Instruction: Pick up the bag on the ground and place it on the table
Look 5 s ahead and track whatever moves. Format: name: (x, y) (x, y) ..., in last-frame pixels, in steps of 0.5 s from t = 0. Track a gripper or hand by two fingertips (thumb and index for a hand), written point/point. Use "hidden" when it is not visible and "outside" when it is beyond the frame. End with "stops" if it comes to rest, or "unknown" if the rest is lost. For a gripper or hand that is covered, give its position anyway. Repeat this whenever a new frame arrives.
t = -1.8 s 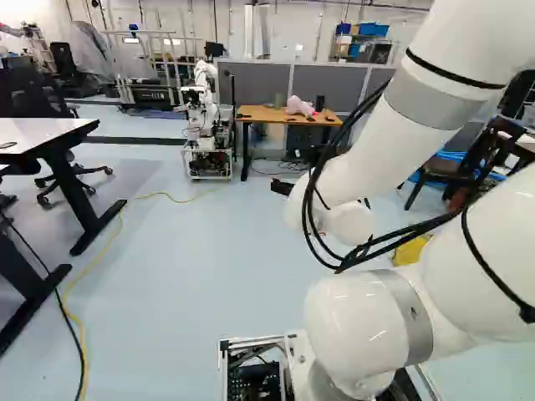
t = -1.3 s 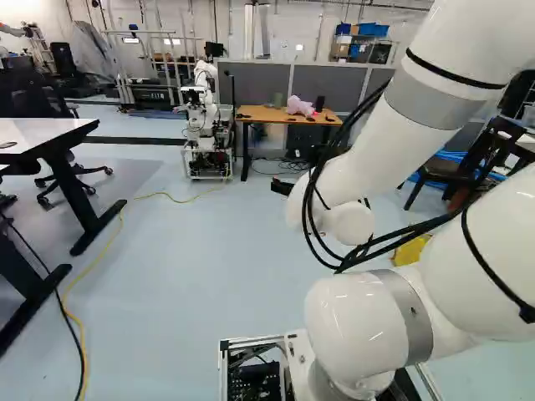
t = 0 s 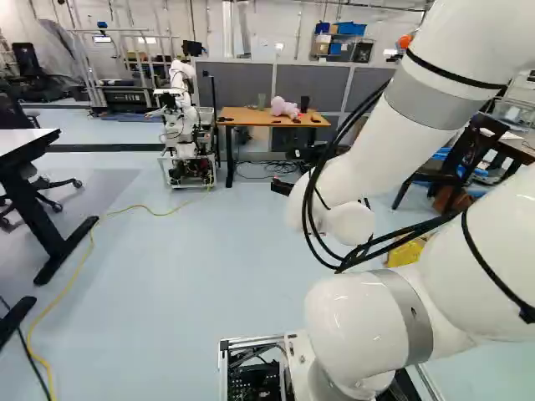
brown and yellow shopping bag: (407, 251) (397, 246) (381, 244) (358, 247) (342, 253) (336, 258) (330, 263) (326, 269) (324, 272) stops
human hand on the left: outside outside outside outside (491, 141)/(485, 137) (484, 141)/(478, 138) (477, 142)/(472, 138) (476, 145)/(471, 142) stops
robot's right gripper: (277, 180)/(313, 179) (277, 180)/(313, 179) (277, 180)/(313, 179) (277, 180)/(313, 179) (277, 180)/(313, 179) (277, 180)/(313, 179) (277, 180)/(313, 179) (277, 180)/(313, 179) (277, 179)/(314, 178) (279, 178)/(315, 177) (287, 174)/(322, 175)

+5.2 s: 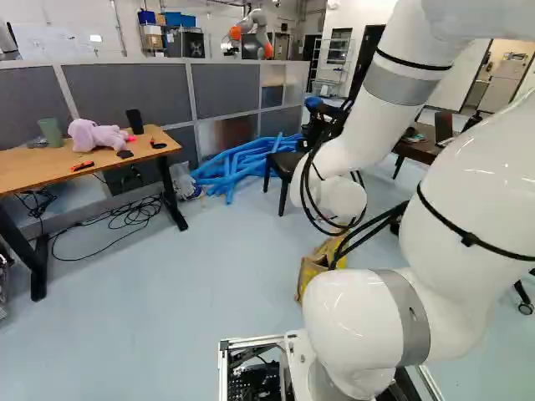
robot's right gripper: (289, 175)/(323, 176) (294, 178)/(327, 180) (299, 181)/(330, 184) (303, 184)/(333, 188) (307, 188)/(335, 192) (309, 193)/(336, 197) (311, 199)/(337, 203) (312, 205)/(337, 210) (313, 213)/(338, 218) (314, 222)/(338, 228) (314, 231)/(338, 237)

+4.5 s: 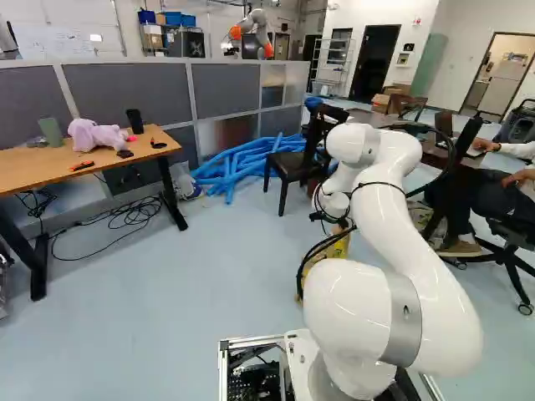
robot's right gripper: (314, 222)/(338, 228) (314, 231)/(338, 238) (314, 239)/(337, 247) (312, 248)/(336, 256) (311, 253)/(333, 265) (311, 257)/(331, 269) (317, 263)/(323, 266) (320, 264)/(320, 265) (319, 261)/(320, 262) (318, 262)/(318, 262) (315, 263)/(316, 263)

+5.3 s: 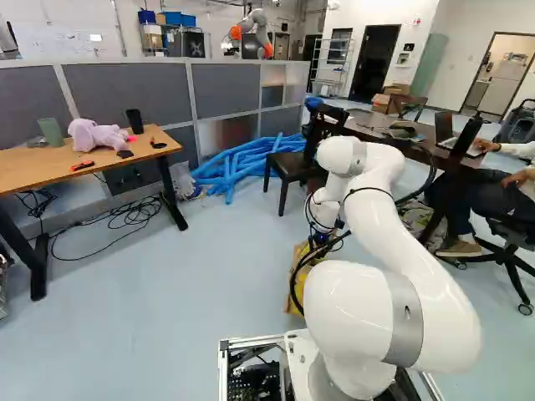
brown and yellow shopping bag: (313, 278) (313, 278) (313, 277) (313, 276) (315, 273) (317, 269) (318, 265) (319, 262) (320, 261) (321, 257) (322, 256)
robot's right gripper: (314, 263)/(315, 264) (313, 264)/(314, 264) (314, 262)/(315, 263) (316, 259)/(317, 259) (319, 256)/(320, 257) (320, 252)/(321, 252) (322, 247)/(323, 247) (322, 245)/(324, 245) (322, 241)/(324, 242) (322, 237)/(323, 238) (322, 235)/(323, 235)

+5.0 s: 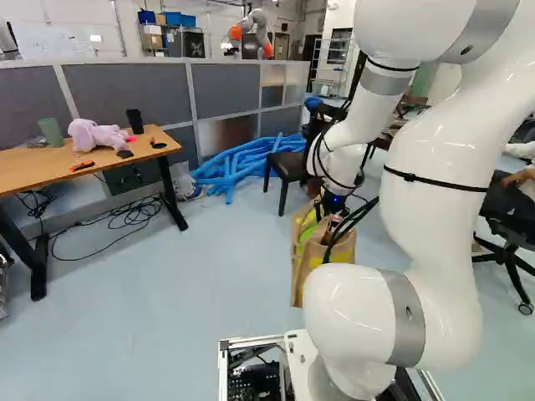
brown and yellow shopping bag: (322, 256) (320, 247) (319, 238) (318, 230) (318, 225) stops
robot's right gripper: (322, 235)/(323, 235) (320, 226)/(321, 226) (318, 216)/(319, 216) (318, 209)/(319, 209) (317, 203)/(318, 203) (316, 198)/(318, 198) stops

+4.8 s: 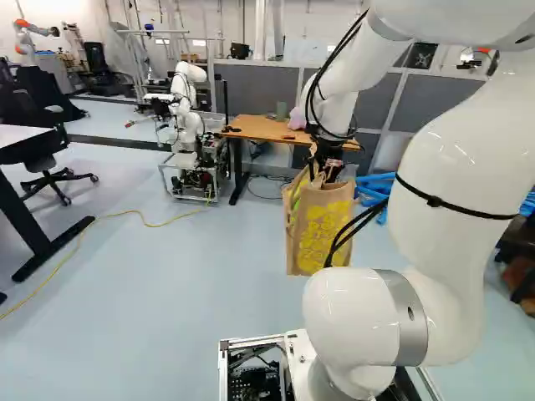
brown and yellow shopping bag: (318, 222) (318, 222) (318, 222) (318, 222) (318, 222) (318, 222) (318, 222) (317, 221) (317, 219) (318, 216) (320, 209)
robot's right gripper: (316, 198)/(318, 198) (316, 198)/(318, 198) (316, 198)/(318, 198) (316, 198)/(318, 198) (316, 198)/(318, 198) (316, 198)/(318, 198) (316, 198)/(318, 198) (316, 197)/(317, 198) (315, 196)/(317, 197) (317, 192)/(318, 192) (318, 184)/(319, 185)

